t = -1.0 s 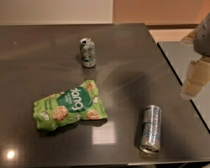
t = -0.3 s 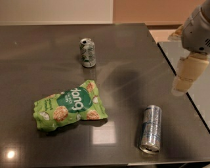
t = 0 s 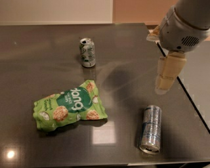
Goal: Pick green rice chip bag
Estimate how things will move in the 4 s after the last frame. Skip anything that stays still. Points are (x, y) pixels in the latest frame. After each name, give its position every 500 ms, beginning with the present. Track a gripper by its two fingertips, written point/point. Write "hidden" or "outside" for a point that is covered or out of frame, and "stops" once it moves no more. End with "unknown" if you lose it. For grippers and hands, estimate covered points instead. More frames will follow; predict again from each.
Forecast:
green rice chip bag: (70, 106) (70, 106) (70, 106) (70, 106) (70, 106) (70, 106) (70, 106) (70, 106) (72, 95)
robot gripper: (160, 92)/(148, 39) (135, 95)/(119, 45) (114, 102)/(94, 53) (99, 108)/(80, 62) (91, 115)/(73, 70) (86, 117)/(70, 78) (83, 114)/(70, 83) (79, 111)/(69, 88) (81, 99)/(73, 78)

